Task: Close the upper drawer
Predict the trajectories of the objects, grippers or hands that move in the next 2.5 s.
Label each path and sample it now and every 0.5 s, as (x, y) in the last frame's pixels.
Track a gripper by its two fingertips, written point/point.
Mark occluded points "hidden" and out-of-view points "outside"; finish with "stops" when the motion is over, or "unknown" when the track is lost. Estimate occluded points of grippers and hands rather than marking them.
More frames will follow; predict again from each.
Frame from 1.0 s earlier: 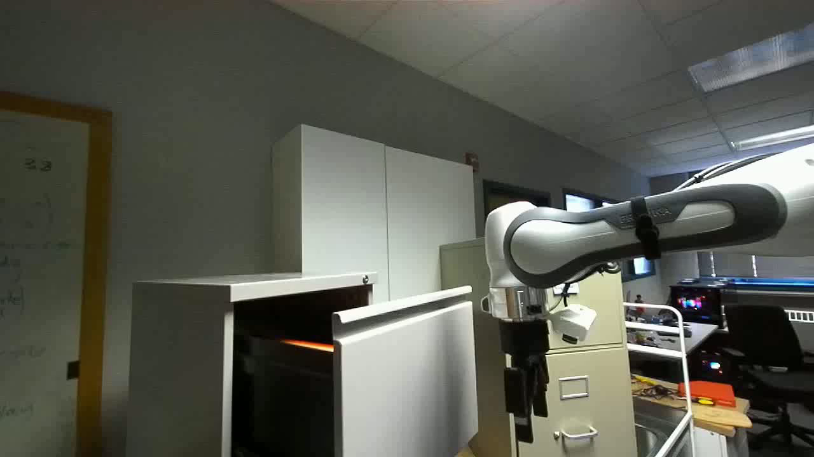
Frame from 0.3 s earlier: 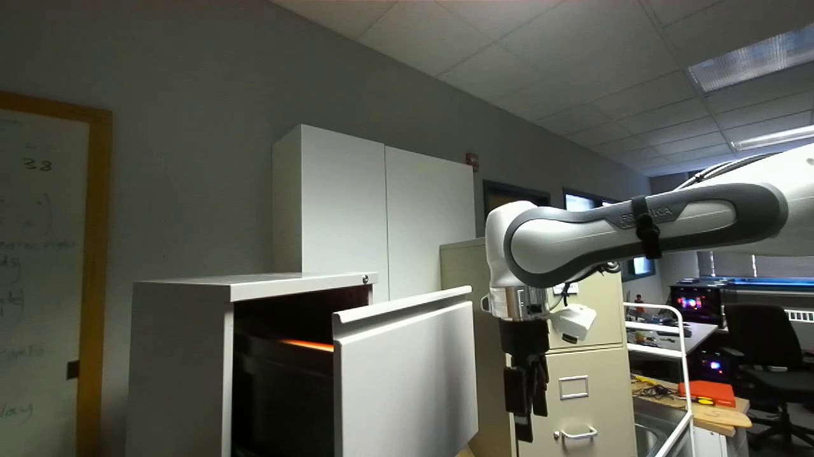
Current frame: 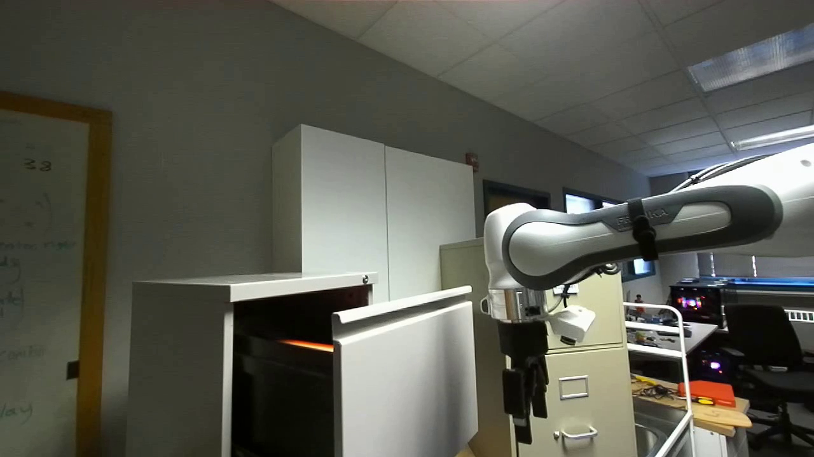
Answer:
grey cabinet drawer: (364, 385) (364, 385) (364, 385) (354, 384) (339, 381) (320, 375)
gripper: (540, 418)/(525, 440) (515, 409)/(497, 428) (464, 381)/(457, 386) (434, 354)/(434, 354) (401, 342)/(401, 343) (359, 336)/(359, 336)

